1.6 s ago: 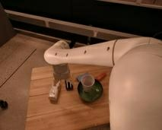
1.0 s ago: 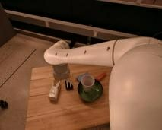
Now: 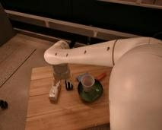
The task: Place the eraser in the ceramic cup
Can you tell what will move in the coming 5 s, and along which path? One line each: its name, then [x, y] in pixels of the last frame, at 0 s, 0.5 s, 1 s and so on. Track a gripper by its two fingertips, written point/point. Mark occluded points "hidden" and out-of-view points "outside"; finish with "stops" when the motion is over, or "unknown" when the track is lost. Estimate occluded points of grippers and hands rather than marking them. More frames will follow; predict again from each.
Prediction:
robot's right gripper: [57, 86]/[72, 84] [57, 86]/[72, 84] [54, 70]/[69, 64] [52, 64]/[66, 57] [65, 65]/[79, 60] [67, 71]/[80, 67] [66, 74]/[79, 70] [68, 74]/[80, 70] [64, 78]/[76, 74] [63, 80]/[75, 75] [63, 82]/[74, 78]

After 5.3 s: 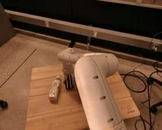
black striped eraser: [69, 81] [72, 78] [75, 70] [79, 61] [81, 61] [86, 65] [88, 68] [89, 70] [88, 71] [89, 74] [89, 74]
robot's right gripper: [64, 82]/[73, 78] [69, 78]/[71, 78] [75, 68]/[76, 67] [77, 57]/[78, 56] [80, 56]/[81, 56] [85, 61]/[86, 60] [88, 63]/[89, 62] [90, 65]/[91, 65] [89, 67]/[90, 67] [89, 69]/[90, 69] [91, 69]/[92, 68]

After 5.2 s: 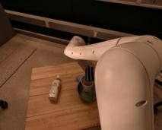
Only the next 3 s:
robot's right gripper: [90, 69]/[91, 69] [87, 69]/[88, 69] [86, 70]/[87, 69] [88, 67]/[89, 67] [86, 69]/[91, 67] [81, 72]/[96, 67] [81, 72]/[97, 66]

